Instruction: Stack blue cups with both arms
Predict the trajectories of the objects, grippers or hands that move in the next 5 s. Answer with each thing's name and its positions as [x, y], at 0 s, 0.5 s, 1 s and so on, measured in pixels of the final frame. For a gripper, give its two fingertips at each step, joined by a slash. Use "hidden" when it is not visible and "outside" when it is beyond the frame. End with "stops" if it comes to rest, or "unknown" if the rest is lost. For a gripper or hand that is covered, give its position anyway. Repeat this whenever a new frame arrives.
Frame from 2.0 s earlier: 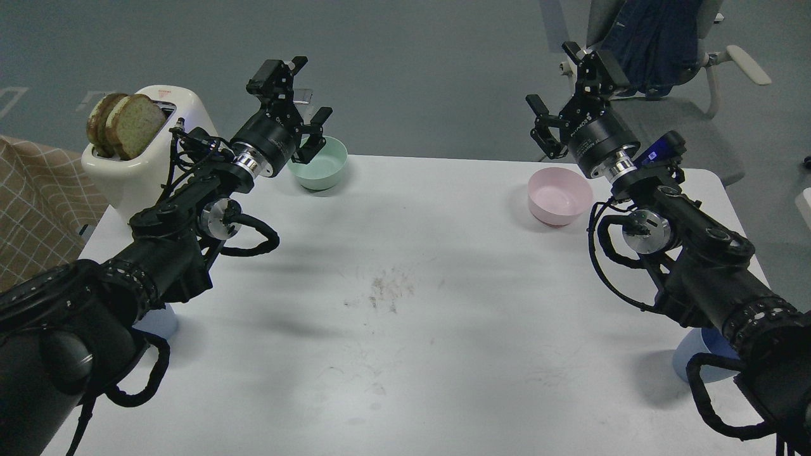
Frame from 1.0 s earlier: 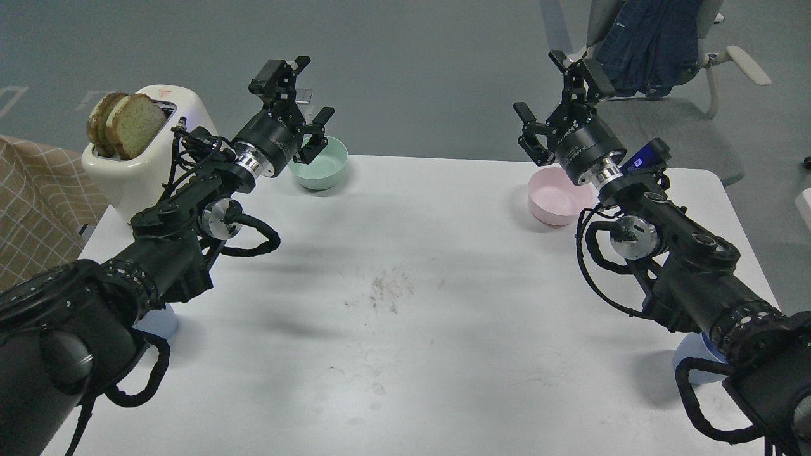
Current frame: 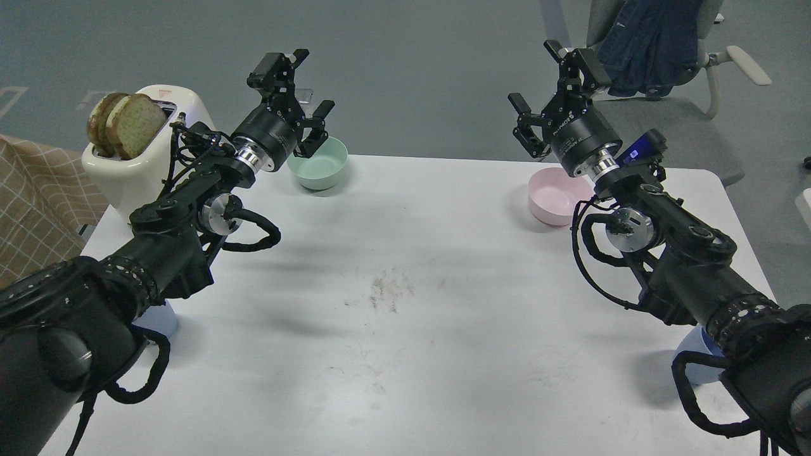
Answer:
blue cup: [138, 309] [138, 309] [138, 309] [138, 309] [138, 309] [140, 309] [145, 309] [184, 258] [362, 248] [426, 271] [431, 279]
robot's left gripper: [304, 54]/[329, 101] [306, 53]/[331, 100] outside/[308, 45] [203, 173]/[167, 166] [139, 278]/[97, 268] [145, 290]/[110, 282] [126, 297]/[126, 297] [161, 244]/[161, 244] [356, 225]/[356, 225] [422, 248]/[422, 248] [429, 257]/[429, 257]
robot's right gripper: [549, 42]/[513, 90] [548, 41]/[512, 90] [551, 40]/[515, 89] [550, 40]/[515, 89] [546, 43]/[511, 92] [545, 46]/[510, 94] [545, 47]/[510, 95] [545, 8]/[507, 61] outside outside outside

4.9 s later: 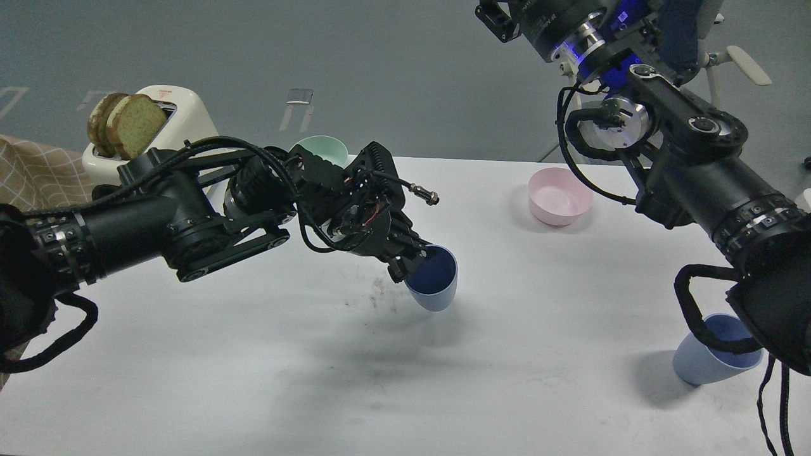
blue cup: [716, 350] [716, 350] [716, 350] [716, 350] [716, 350] [716, 350] [716, 350] [708, 346] [710, 247] [600, 149] [449, 213]
robot's left gripper: [430, 256]/[430, 256] [427, 272]/[423, 262] [450, 201]/[423, 165] [344, 9]/[330, 47] [344, 34]/[333, 72] [358, 52]/[347, 89] stops
robot's right gripper: outside outside outside [668, 17]/[658, 71] outside [764, 316]/[802, 339] [738, 348]/[747, 352] [739, 340]/[739, 340] [758, 237]/[758, 237] [587, 113]/[587, 113] [459, 187]/[459, 187]

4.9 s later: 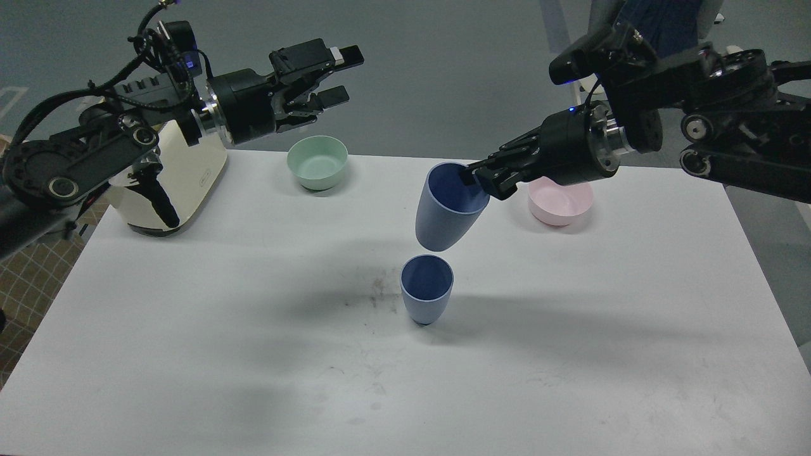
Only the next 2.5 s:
blue cup: [451, 206] [440, 246] [429, 261] [423, 270] [430, 269] [431, 270]
robot's left gripper: [359, 55]/[347, 92] [358, 53]/[346, 90] [359, 52]/[347, 89] [360, 50]/[348, 87] [346, 38]/[336, 77] [318, 27]/[331, 78]
robot's right gripper: [466, 177]/[466, 177] [452, 215]/[452, 215] [448, 231]/[454, 223] [446, 239]/[461, 220] [494, 19]/[528, 39] [578, 1]/[550, 55]

